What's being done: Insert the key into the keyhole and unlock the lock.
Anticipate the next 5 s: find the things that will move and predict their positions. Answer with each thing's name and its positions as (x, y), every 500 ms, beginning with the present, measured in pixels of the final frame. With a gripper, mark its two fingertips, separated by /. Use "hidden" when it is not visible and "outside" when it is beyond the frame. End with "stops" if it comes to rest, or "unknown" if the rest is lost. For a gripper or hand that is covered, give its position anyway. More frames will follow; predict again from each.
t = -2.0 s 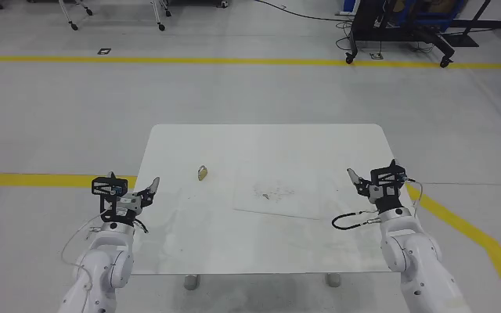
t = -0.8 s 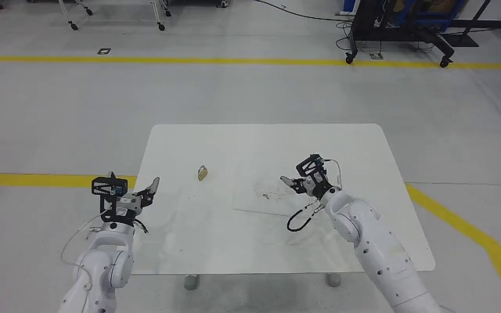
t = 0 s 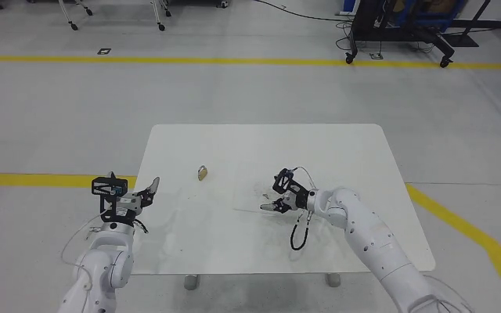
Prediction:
small silver key: (266, 196) (266, 196) (268, 188) (265, 187) (266, 192) (266, 192) (266, 188) (265, 190) (260, 190) (253, 179) (247, 178)
robot's left gripper: (113, 174)/(164, 180) (113, 174)/(164, 180) (113, 174)/(163, 180) (114, 174)/(164, 180) (191, 172)/(229, 202) (219, 173)/(247, 205) (220, 177)/(247, 207) (180, 157)/(222, 181) (189, 161)/(229, 180) (205, 167)/(227, 168) (213, 167)/(216, 166)
robot's right gripper: (261, 209)/(277, 178) (262, 198)/(265, 191) (266, 187)/(266, 187) (266, 186)/(266, 186) (263, 189)/(264, 189) (262, 196)/(262, 196) (263, 192)/(263, 191) (261, 192)/(261, 191) (259, 188)/(259, 188) (256, 176)/(256, 176) (252, 172)/(253, 171)

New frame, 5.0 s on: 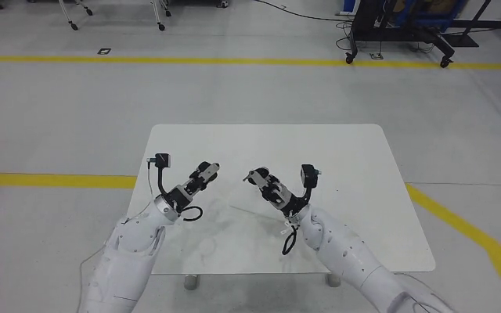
small silver key: (247, 178) (239, 176) (237, 176) (237, 176) (237, 175) (237, 175) (236, 173) (229, 167) (241, 183) (242, 196) (242, 196)
robot's left gripper: (213, 167)/(216, 166) (226, 171)/(231, 175) (235, 174)/(239, 177) (236, 175)/(238, 176) (234, 173)/(234, 173) (235, 175)/(237, 176) (236, 176)/(236, 176) (226, 167)/(227, 167) (238, 182)/(238, 182) (241, 196)/(241, 196) (241, 196)/(241, 196)
robot's right gripper: (252, 172)/(253, 171) (242, 170)/(242, 170) (239, 172)/(239, 172) (238, 173)/(238, 172) (240, 172)/(240, 172) (241, 171)/(241, 171) (241, 171)/(241, 171) (244, 182)/(244, 168) (246, 190)/(244, 179) (249, 191)/(243, 192) (246, 196)/(243, 197)

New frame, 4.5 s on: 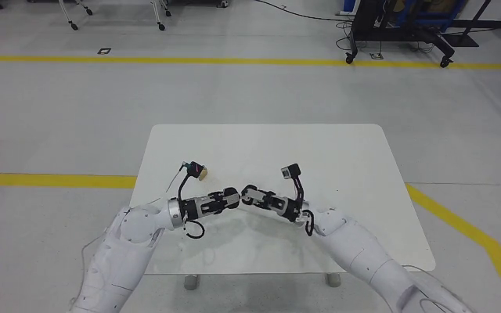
small silver key: (242, 196) (242, 196) (243, 196) (246, 193) (258, 180) (262, 176) (262, 176) (262, 176) (262, 176) (255, 179) (241, 181)
brass padlock: (203, 173) (203, 173) (203, 173) (203, 173) (203, 173) (203, 173) (203, 172) (200, 170) (206, 165) (214, 162) (221, 163)
robot's left gripper: (241, 196)/(241, 196) (241, 196)/(241, 196) (241, 195)/(241, 195) (235, 187)/(239, 188) (193, 162)/(224, 178) (196, 159)/(222, 180) (201, 162)/(211, 171) (204, 167)/(204, 168) (208, 165)/(209, 165) (211, 155)/(211, 155) (220, 161)/(220, 161)
robot's right gripper: (249, 191)/(243, 192) (246, 196)/(243, 197) (244, 197)/(244, 197) (245, 197)/(244, 197) (258, 184)/(257, 184) (263, 179)/(262, 179) (263, 179)/(262, 179) (263, 179)/(262, 179) (263, 179)/(262, 179) (263, 179)/(262, 179) (236, 186)/(236, 186)

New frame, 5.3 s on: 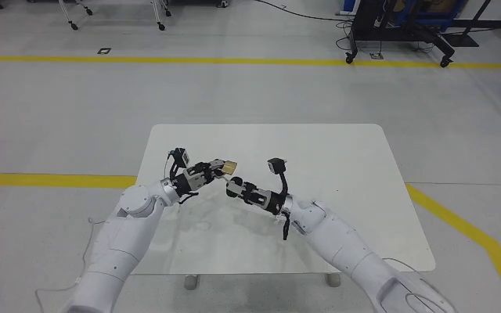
small silver key: (229, 181) (236, 171) (255, 160) (248, 166) (242, 173) (238, 177) (232, 187) (229, 192) (229, 189) (229, 186) (229, 184)
brass padlock: (226, 167) (230, 165) (234, 174) (231, 179) (228, 184) (224, 181) (220, 176) (218, 174) (220, 175) (222, 177) (224, 178)
robot's left gripper: (224, 161)/(224, 161) (229, 166)/(229, 165) (234, 174)/(234, 174) (241, 194)/(241, 194) (235, 182)/(235, 182) (233, 175)/(233, 175) (224, 168)/(224, 168) (222, 167)/(222, 167) (223, 168)/(223, 168) (225, 170)/(225, 170) (228, 173)/(228, 172)
robot's right gripper: (227, 184)/(227, 184) (234, 173)/(234, 173) (253, 162)/(253, 162) (249, 168)/(249, 167) (238, 179)/(238, 179) (242, 179)/(242, 179) (230, 190)/(230, 190) (228, 194)/(228, 195) (227, 188)/(228, 188) stops

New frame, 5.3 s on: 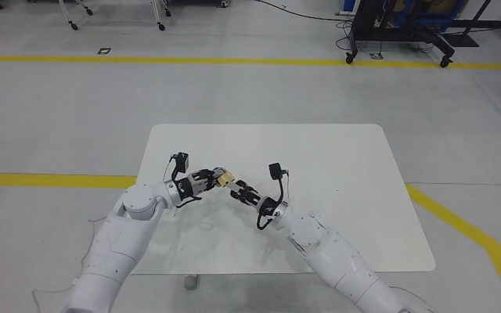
small silver key: (229, 183) (229, 183) (230, 183) (229, 183) (228, 180) (225, 176) (227, 175) (229, 174) (231, 176) (235, 187) (239, 198)
brass padlock: (224, 177) (223, 178) (223, 180) (223, 180) (222, 175) (220, 168) (221, 168) (223, 168) (225, 169) (231, 179) (237, 188)
robot's left gripper: (226, 171)/(226, 171) (226, 173)/(226, 173) (229, 175)/(229, 175) (230, 175)/(230, 175) (228, 170)/(228, 170) (225, 160)/(224, 160) (225, 160)/(225, 160) (228, 162)/(228, 161) (226, 160)/(226, 160) (223, 156)/(223, 156) (230, 165)/(230, 165)
robot's right gripper: (227, 182)/(234, 186) (243, 170)/(252, 175) (239, 177)/(236, 175) (229, 179)/(229, 179) (229, 178)/(230, 178) (232, 178)/(228, 186) (230, 178)/(227, 185) (229, 178)/(229, 178) (237, 168)/(237, 169) (242, 162)/(241, 163) (297, 146)/(269, 156)

